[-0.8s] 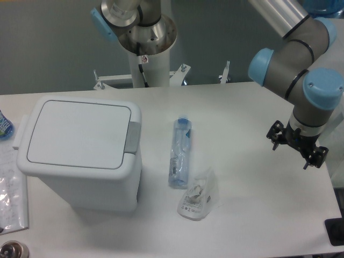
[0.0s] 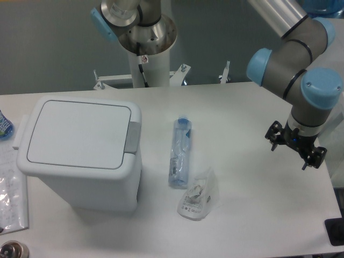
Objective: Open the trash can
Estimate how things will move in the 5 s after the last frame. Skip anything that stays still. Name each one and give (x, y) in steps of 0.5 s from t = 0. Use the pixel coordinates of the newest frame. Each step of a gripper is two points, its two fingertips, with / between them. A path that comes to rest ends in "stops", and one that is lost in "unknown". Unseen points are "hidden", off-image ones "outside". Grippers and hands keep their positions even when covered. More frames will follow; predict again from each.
gripper: (301, 174)/(272, 157) (288, 180)/(258, 163) (266, 194)/(233, 185) (243, 200)/(209, 189) (223, 191)/(186, 181) (193, 178)/(154, 167) (181, 163)/(143, 151) (176, 163)/(138, 151) (174, 164)/(137, 152) (174, 164)/(137, 152) (171, 163)/(133, 151)

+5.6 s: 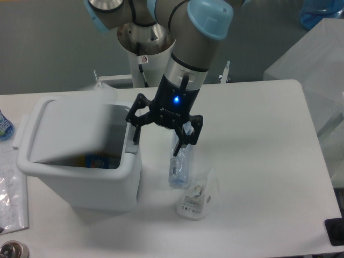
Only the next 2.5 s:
white trash can lid: (73, 126) (40, 111) (27, 109) stops
gripper: (169, 165)/(131, 153) (169, 165)/(132, 153) (188, 173)/(148, 162) (256, 173)/(218, 164) (286, 172)/(252, 160) (297, 175)/(266, 159)

